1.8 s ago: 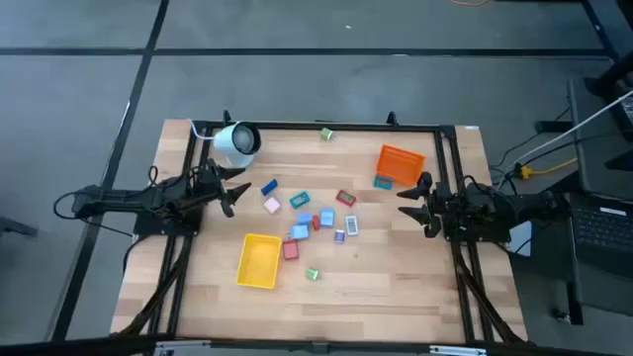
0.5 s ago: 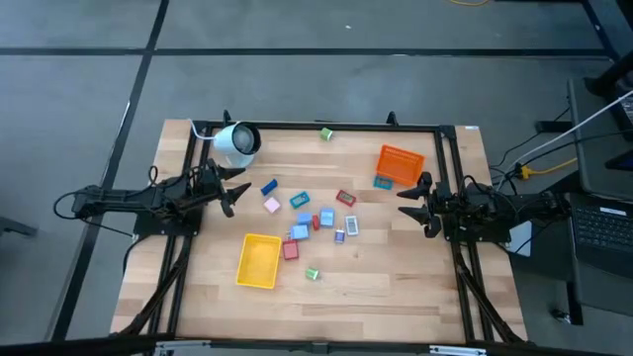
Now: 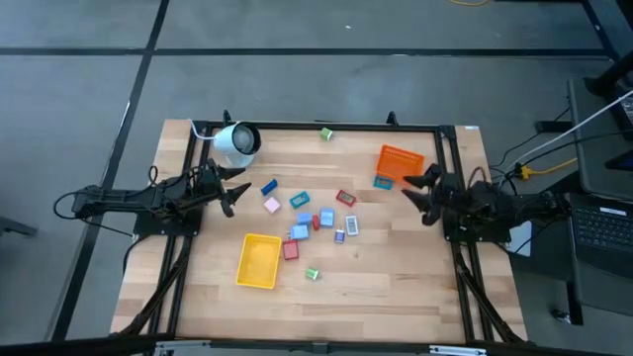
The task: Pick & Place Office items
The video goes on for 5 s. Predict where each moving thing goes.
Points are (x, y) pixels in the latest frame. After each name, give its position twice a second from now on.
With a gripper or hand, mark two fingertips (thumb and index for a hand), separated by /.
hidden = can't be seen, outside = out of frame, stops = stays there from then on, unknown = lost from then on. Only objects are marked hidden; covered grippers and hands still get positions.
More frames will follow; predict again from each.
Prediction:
hand on the left: outside outside outside outside outside outside outside outside (173, 131)/(171, 140) (196, 116)/(201, 123) (180, 81)/(188, 88)
robot's left gripper: (247, 170)/(253, 184) (247, 170)/(253, 184) (243, 164)/(251, 178) (223, 145)/(223, 153) (211, 135)/(205, 137) (246, 160)/(248, 167) (295, 172)/(301, 191) (308, 198)/(308, 217) (305, 208)/(306, 226) (304, 209)/(305, 226) (304, 215)/(306, 221)
robot's right gripper: (404, 187)/(405, 176) (419, 159)/(415, 159) (421, 152)/(416, 156) (417, 145)/(414, 149) (404, 151)/(404, 154) (404, 151)/(403, 153) (405, 151)/(402, 153) (403, 155)/(400, 156) stops

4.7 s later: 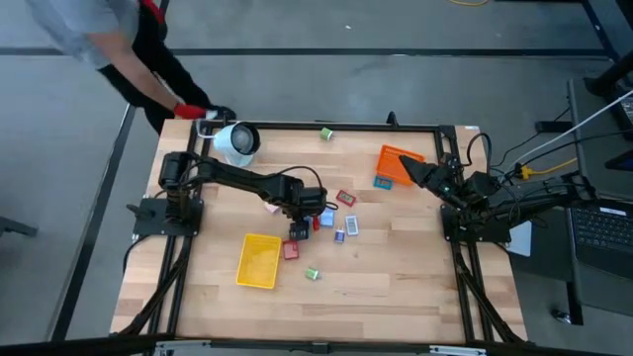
small blue sharpener: (304, 219) (299, 209) (294, 199) hidden hidden hidden hidden hidden (257, 243) stops
hand on the left: (206, 111)/(214, 116) (163, 61)/(171, 69) (121, 12)/(129, 22) (132, 10)/(137, 20) (141, 10)/(144, 20) (138, 23)/(140, 33) (134, 36)/(137, 46) (133, 41)/(132, 54) (133, 35)/(126, 56) (134, 24)/(119, 39) (130, 27)/(119, 40)
hand on the right: (161, 20)/(164, 32) (151, 14)/(148, 22) (141, 8)/(132, 13) (143, 10)/(130, 13) (145, 13)/(130, 16) (145, 21)/(131, 26) (146, 29)/(132, 36) (146, 34)/(134, 43) (144, 34)/(139, 48) (143, 37)/(143, 57) (147, 36)/(139, 48)
robot's left gripper: (304, 212)/(305, 225) (305, 216)/(307, 221) (291, 198)/(292, 204) (262, 229)/(263, 236) (254, 236)/(255, 243) (256, 232)/(257, 239) (258, 239)/(260, 249) (273, 220)/(273, 235) (275, 188)/(269, 206) (278, 195)/(270, 210) (270, 203)/(262, 217)

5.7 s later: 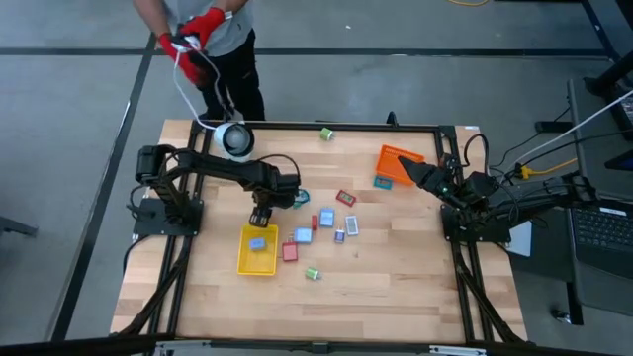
hand on the left: (195, 64)/(207, 81) (167, 57)/(168, 78) (139, 49)/(129, 74) (145, 52)/(142, 75) (150, 55)/(155, 76) (159, 58)/(167, 79) (169, 62)/(178, 82) (179, 65)/(190, 85) (143, 52)/(143, 65) (126, 54)/(124, 69) (140, 54)/(137, 66)
hand on the right: (184, 34)/(179, 44) (168, 40)/(165, 51) (151, 46)/(151, 58) (165, 53)/(167, 68) (179, 59)/(182, 78) (176, 58)/(178, 77) (168, 56)/(170, 73) (160, 53)/(161, 69) (158, 56)/(157, 70) (153, 47)/(152, 61) (155, 41)/(156, 54)
robot's left gripper: (270, 200)/(267, 211) (257, 183)/(252, 194) (250, 221)/(244, 232) (262, 251)/(260, 264) (255, 258)/(255, 271) (265, 255)/(266, 267) (271, 254)/(272, 272) (280, 253)/(280, 267) (299, 214)/(300, 229) (302, 225)/(300, 243) (306, 229)/(307, 247)

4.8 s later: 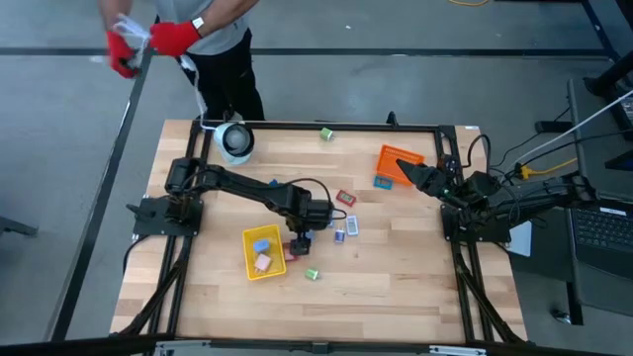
large blue sharpener: (306, 234) (304, 235) hidden (301, 199) (280, 221) (278, 249) hidden hidden hidden (272, 269) (273, 269)
hand on the left: (135, 58)/(136, 74) (149, 48)/(140, 53) (151, 39)/(143, 42) (137, 63)/(136, 77) (171, 48)/(168, 61) (154, 60)/(142, 67) (155, 60)/(151, 70) (156, 60)/(160, 73) (157, 51)/(159, 63) (158, 40)/(157, 50) (151, 47)/(146, 62)
hand on the right: (150, 32)/(149, 44) (163, 54)/(167, 69) (165, 58)/(164, 73) (153, 43)/(156, 53) (164, 64)/(165, 78) (162, 70)/(158, 85) (157, 55)/(155, 68) (151, 41)/(152, 52) (157, 41)/(158, 53) (165, 46)/(166, 60) (162, 41)/(152, 53)
robot's left gripper: (306, 227)/(306, 245) (304, 234)/(304, 251) (302, 233)/(303, 244) (301, 199)/(303, 211) (282, 219)/(283, 233) (279, 253)/(282, 265) (271, 254)/(274, 267) (273, 256)/(276, 267) (274, 256)/(279, 271) (283, 257)/(287, 275) (292, 229)/(299, 247)

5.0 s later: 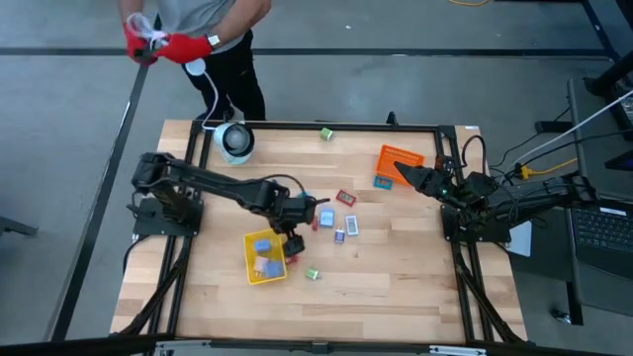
hand on the left: (151, 47)/(146, 62) (149, 45)/(141, 56) (148, 43)/(138, 54) (140, 43)/(133, 54) (144, 39)/(135, 48) (144, 41)/(136, 50) (135, 40)/(128, 51) (125, 43)/(121, 53) (117, 50)/(112, 61) (122, 70)/(115, 85) (157, 88)/(156, 101)
hand on the right: (162, 41)/(152, 53) (157, 50)/(152, 63) (149, 54)/(152, 67) (147, 54)/(154, 66) (157, 51)/(154, 64) (160, 51)/(154, 67) (163, 52)/(157, 68) (169, 50)/(162, 63) (168, 53)/(160, 68) (166, 55)/(168, 74) (184, 55)/(194, 69)
robot's left gripper: (292, 229)/(299, 247) (288, 243)/(293, 261) (289, 249)/(295, 270) (289, 245)/(295, 266) (286, 240)/(291, 260) (288, 238)/(292, 259) (287, 230)/(292, 251) (288, 238)/(292, 261) (290, 232)/(295, 255) (284, 231)/(291, 254) (284, 230)/(291, 252)
robot's right gripper: (397, 164)/(395, 163) (397, 166)/(394, 164) (396, 167)/(394, 164) (395, 169)/(393, 166) (394, 170)/(392, 167) (393, 170)/(392, 167) (392, 172)/(391, 169) (391, 174)/(390, 170) stops

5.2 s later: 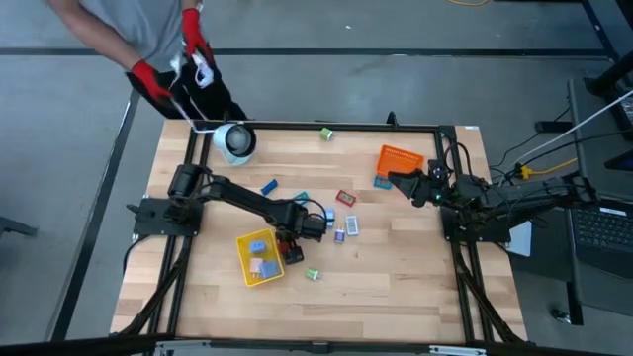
red sharpener: (284, 247) (292, 235) (300, 223) (297, 221) (278, 235) (263, 246) hidden hidden hidden hidden (257, 257)
hand on the left: (171, 95)/(173, 107) (168, 96)/(169, 109) (164, 98)/(164, 112) (163, 98)/(162, 112) (166, 97)/(166, 109) (167, 97)/(167, 108) (163, 100)/(163, 112) (159, 104)/(158, 116) (162, 127)/(154, 138) (173, 125)/(169, 137) (178, 122)/(172, 134)
hand on the right: (191, 55)/(205, 67) (192, 63)/(203, 75) (194, 70)/(202, 83) (192, 77)/(198, 91) (185, 84)/(193, 97) (181, 91)/(189, 105) (184, 103)/(194, 114) (188, 115)/(199, 124) (200, 119)/(211, 124) (188, 114)/(203, 125) (191, 106)/(205, 120)
robot's left gripper: (284, 233)/(290, 253) (283, 232)/(289, 250) (307, 211)/(315, 231) (302, 194)/(314, 215) (273, 222)/(287, 240) (257, 239)/(270, 255) (253, 249)/(265, 264) (239, 248)/(252, 262) (245, 242)/(259, 260) (260, 237)/(273, 256) (272, 228)/(283, 248)

